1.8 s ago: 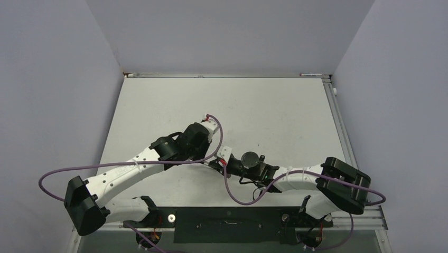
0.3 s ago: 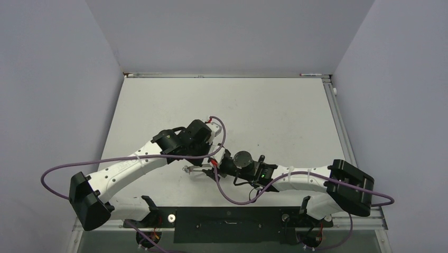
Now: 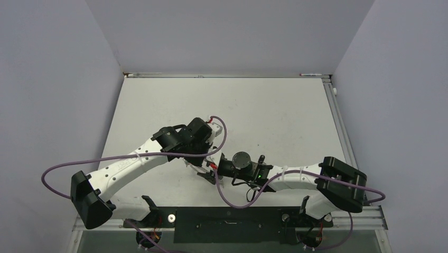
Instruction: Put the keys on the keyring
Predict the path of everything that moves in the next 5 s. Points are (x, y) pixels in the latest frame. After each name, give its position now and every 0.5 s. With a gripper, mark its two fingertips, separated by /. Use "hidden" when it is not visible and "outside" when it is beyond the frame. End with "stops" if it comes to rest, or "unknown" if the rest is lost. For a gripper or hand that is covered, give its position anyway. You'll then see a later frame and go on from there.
robot's left gripper: (200, 162)/(201, 162) (199, 163)/(201, 164) (199, 164)/(200, 165) (197, 165)/(199, 166) (195, 155)/(202, 160) (189, 153)/(196, 161) (197, 157)/(201, 163) (198, 155)/(200, 160) (197, 154)/(199, 158) (199, 157)/(200, 159) (199, 158)/(200, 159)
robot's right gripper: (197, 173)/(202, 157) (196, 169)/(198, 160) (196, 167)/(197, 164) (195, 170)/(195, 167) (193, 172)/(194, 169) (199, 158)/(200, 156) (200, 155)/(201, 153) (200, 157)/(200, 155) (198, 160)/(199, 158) (197, 163)/(198, 161) (197, 166)/(198, 162)

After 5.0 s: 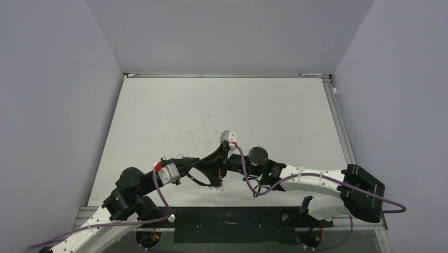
large metal keyring: (201, 172) (197, 169) (196, 173) (198, 177) (200, 179) (202, 179) (204, 180) (205, 181) (206, 181) (206, 177) (204, 170)
robot's left gripper: (199, 158)/(200, 159) (198, 160)/(199, 162) (199, 165)/(200, 167) (200, 166)/(200, 168) (200, 166)/(200, 168) (199, 164)/(200, 169) (197, 166)/(199, 173) (202, 169)/(203, 173) (203, 171)/(204, 173) (203, 169)/(204, 170) (200, 158)/(201, 159)
robot's right gripper: (197, 166)/(198, 162) (205, 170)/(209, 158) (206, 172)/(208, 161) (201, 173)/(202, 165) (199, 170)/(199, 166) (199, 170)/(199, 167) (203, 169)/(203, 166) (204, 174)/(204, 171) (204, 174)/(204, 171) (206, 176)/(209, 158) (219, 155)/(228, 139)

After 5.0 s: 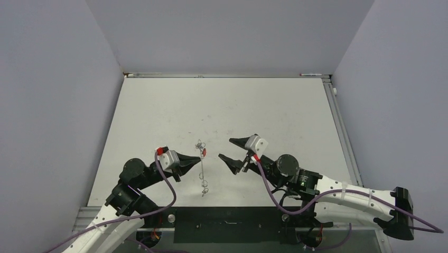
key with red tag: (204, 151) (195, 149) (195, 148) (196, 147) (195, 148) (190, 148) stops
robot's left gripper: (200, 158)/(201, 159) (199, 155)/(199, 156) (197, 153)/(198, 154) (196, 154)/(197, 155) (195, 153)/(196, 154) stops
robot's right gripper: (219, 154)/(229, 139) (231, 150)/(244, 142) (246, 145)/(266, 141) (256, 144)/(275, 149) (259, 146)/(274, 153) (254, 155)/(269, 156) (251, 158)/(264, 155) (250, 162)/(264, 159) (249, 163)/(262, 160) (241, 164)/(254, 161) (256, 156)/(267, 157)

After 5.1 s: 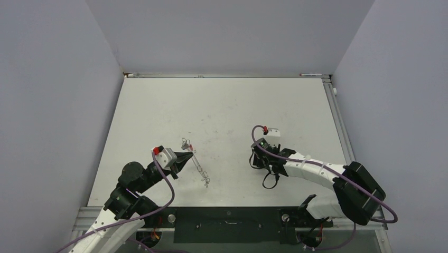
robot's right gripper: (258, 159)/(268, 160) (259, 160)/(264, 161) (246, 165)/(248, 165) (236, 168)/(244, 166) (225, 171)/(232, 169) (246, 169)/(255, 168) (250, 162)/(260, 164) (246, 167)/(254, 169) (246, 168)/(250, 169) (245, 168)/(247, 168) (241, 168)/(243, 169)

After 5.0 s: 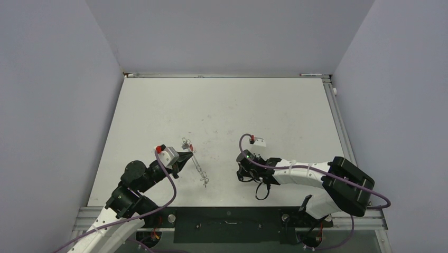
key with black tag: (240, 175) hidden (223, 167) hidden (236, 181) (232, 180) (231, 172) (224, 168) (222, 167) (223, 168) hidden
robot's right gripper: (241, 168)/(243, 169) (234, 163)/(236, 163) (226, 161)/(228, 160) (230, 167)/(232, 166) (235, 176)/(237, 175) (236, 172)/(238, 170) (234, 167)/(235, 165) (227, 160)/(235, 154) (223, 166)/(232, 163) (213, 159)/(220, 158) (213, 169)/(219, 167)

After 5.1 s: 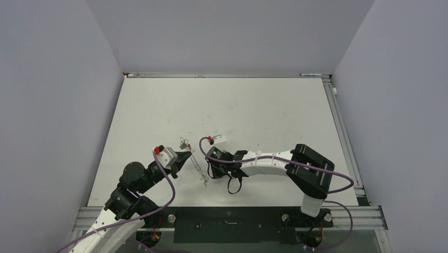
robot's right gripper: (215, 171)/(221, 169) (217, 169)/(223, 167) (216, 165)/(222, 164) (223, 173)/(228, 171) (225, 166)/(233, 163) (236, 151)/(254, 148) (235, 151)/(252, 147) (239, 152)/(250, 149) (232, 159)/(240, 157) (230, 163)/(236, 161) (231, 164)/(234, 163)

